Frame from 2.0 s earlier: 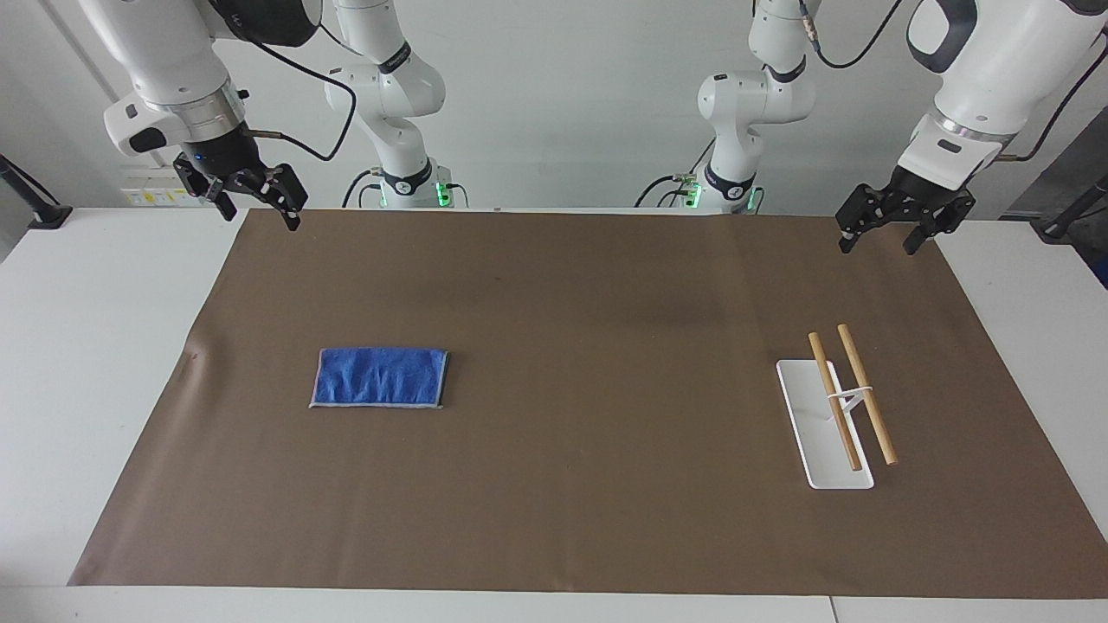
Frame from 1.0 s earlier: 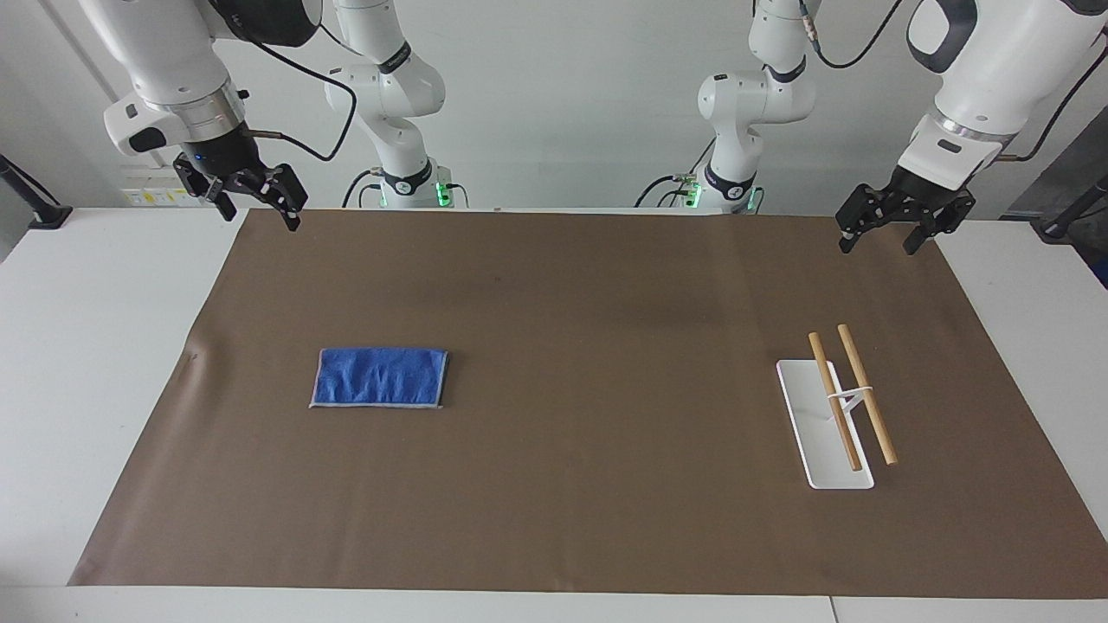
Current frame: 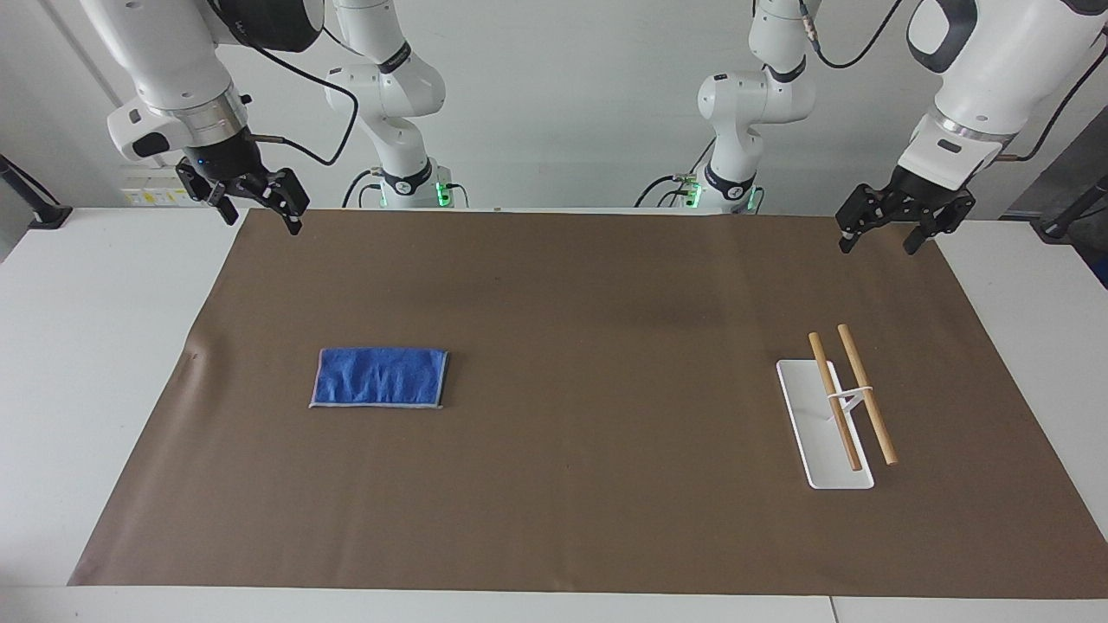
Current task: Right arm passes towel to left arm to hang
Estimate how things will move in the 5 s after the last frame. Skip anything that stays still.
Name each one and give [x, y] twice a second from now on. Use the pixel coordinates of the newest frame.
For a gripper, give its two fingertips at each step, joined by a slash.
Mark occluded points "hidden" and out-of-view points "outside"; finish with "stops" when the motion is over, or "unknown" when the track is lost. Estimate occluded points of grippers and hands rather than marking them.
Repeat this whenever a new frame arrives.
blue towel: [379, 377] [379, 377] [379, 377] [379, 377] [379, 377] [379, 378] [381, 379] [397, 378] [436, 370] [517, 346] [612, 300]
robot's left gripper: [848, 248]/[909, 248] [848, 248]/[909, 248] [848, 248]/[908, 248] [848, 248]/[908, 248] [848, 248]/[908, 248] [848, 248]/[908, 248] [848, 248]/[908, 248] [848, 248]/[908, 248] [844, 248]/[904, 249] [829, 249]/[885, 253] [787, 272]/[820, 276]
robot's right gripper: [235, 221]/[294, 230] [271, 274]/[330, 279] [323, 344]/[374, 346] [344, 368]/[391, 370] [348, 371]/[394, 372] [350, 375]/[396, 375] [365, 380]/[384, 379] [380, 376]/[384, 376] [409, 358]/[414, 358] [493, 338]/[497, 336] [584, 293]/[587, 290]

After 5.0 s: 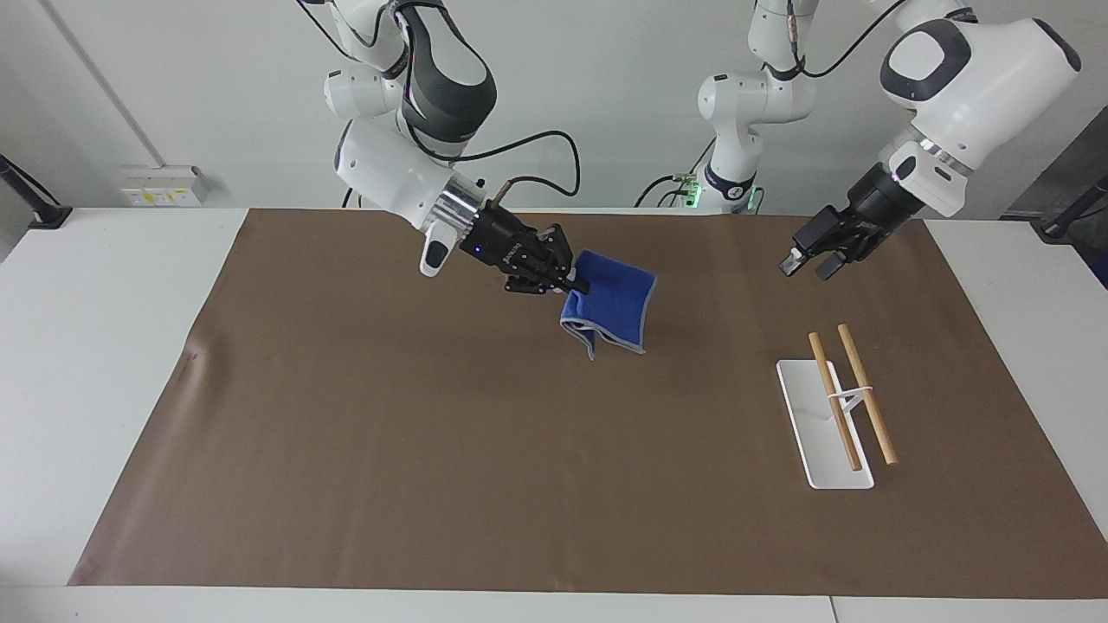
blue towel: [609, 301] [654, 278] [666, 275] [663, 275] [669, 280] [698, 304] [722, 327] [775, 364] [836, 376] [874, 379] [881, 376]
robot's left gripper: [790, 270]/[823, 274] [729, 288]/[745, 279] [692, 286]/[694, 270] [688, 291]/[689, 283] [696, 289]/[696, 289] [725, 297]/[725, 297] [740, 309]/[740, 309] [795, 362]/[795, 361] [884, 371]/[884, 371] [938, 380]/[938, 379] [952, 374]/[953, 373]
robot's right gripper: [581, 295]/[584, 292] [629, 271]/[632, 268] [644, 265]/[647, 262] [644, 266]/[647, 262] [643, 266]/[646, 263] [607, 295]/[632, 269] [503, 347]/[548, 320] [415, 363]/[468, 342] [342, 315]/[404, 310] [252, 259]/[317, 264] [244, 239]/[302, 245]

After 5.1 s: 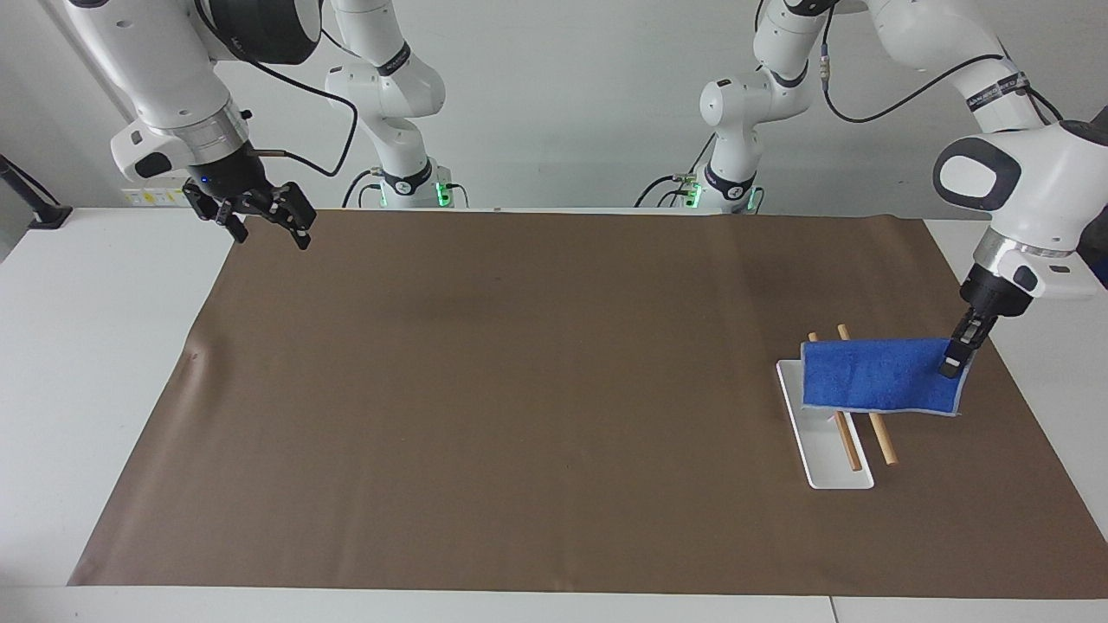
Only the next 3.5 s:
blue towel: [881, 376] [836, 384] stops
robot's left gripper: [951, 373]/[952, 372] [950, 375]/[964, 354] [906, 341]/[930, 320] [820, 298]/[860, 284] [790, 285]/[840, 278] [814, 253]/[871, 251] [836, 230]/[896, 227] [843, 228]/[903, 226]
robot's right gripper: [245, 238]/[303, 244] [216, 224]/[274, 230] [224, 222]/[283, 227] [227, 219]/[289, 222] stops

